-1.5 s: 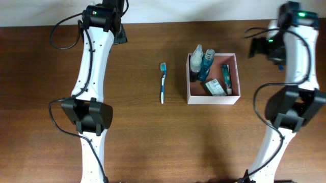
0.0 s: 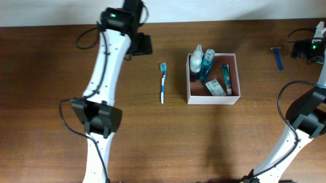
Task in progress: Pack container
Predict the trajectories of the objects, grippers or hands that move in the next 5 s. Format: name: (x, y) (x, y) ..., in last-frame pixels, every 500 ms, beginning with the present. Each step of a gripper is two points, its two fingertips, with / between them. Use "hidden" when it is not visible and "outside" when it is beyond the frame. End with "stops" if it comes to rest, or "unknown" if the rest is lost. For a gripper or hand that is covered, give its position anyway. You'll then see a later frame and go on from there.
blue and white toothbrush: (163, 83) (163, 83) (163, 83) (163, 83) (163, 83) (162, 83) (168, 80) (187, 74) (206, 67) (215, 71) (212, 78)
robot's left gripper: (123, 55)/(148, 53) (140, 73)/(163, 73) (149, 78)/(171, 80) (150, 82)/(171, 82) (150, 83)/(171, 83) (158, 85)/(163, 85) (159, 83)/(159, 83) (159, 31)/(159, 31) (221, 50)/(221, 50) (220, 63)/(220, 63) (212, 61)/(227, 72)

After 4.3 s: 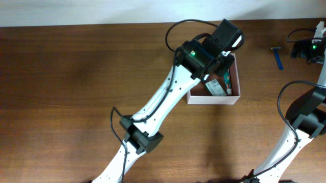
blue and white toothbrush: (217, 64) (212, 80) (212, 77) stops
robot's left gripper: (220, 59)/(221, 59) (213, 63)/(225, 72) (209, 55)/(230, 70) (114, 3)/(147, 6) (73, 36)/(100, 28) (81, 46)/(106, 39) stops
robot's right gripper: (292, 54)/(317, 60) (292, 54)/(317, 60) (293, 54)/(317, 60) (292, 54)/(317, 60) (292, 54)/(317, 60) (293, 53)/(317, 59) (282, 40)/(301, 47) (274, 40)/(297, 39) (273, 48)/(296, 46) (270, 58)/(292, 57) (269, 60)/(289, 60)

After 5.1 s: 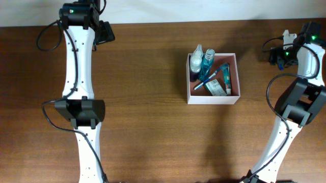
blue razor: (278, 58) (279, 58) (279, 52) (267, 41) (248, 27) (235, 29) (235, 29) (241, 35) (236, 54) (217, 71) (206, 81)
robot's right gripper: (270, 60)/(289, 59) (278, 60)/(281, 60) (278, 57)/(278, 57) (276, 37)/(276, 37) (244, 31)/(244, 31) (230, 33)/(230, 33) (231, 33)/(231, 33) (236, 40)/(236, 40) (230, 59)/(230, 59) (223, 58)/(229, 62) (241, 57)/(249, 63)

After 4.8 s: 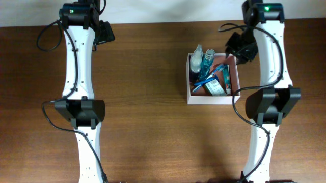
robot's right gripper: (228, 58)/(235, 63) (252, 48)/(267, 65) (280, 35)/(304, 48) (291, 75)/outside (293, 88)/outside (279, 128)/(323, 132) (256, 110)/(297, 102) (234, 102)/(266, 93) (228, 110)/(258, 102) (224, 111)/(252, 104) (221, 115)/(247, 109)

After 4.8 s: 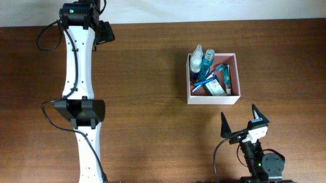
robot's left gripper: (81, 46)/(106, 39) (81, 46)/(106, 39) (81, 46)/(106, 39) (83, 46)/(107, 39) (73, 38)/(102, 31) (69, 88)/(100, 85) (75, 108)/(105, 107) (77, 114)/(107, 113) (79, 118)/(107, 116) stops

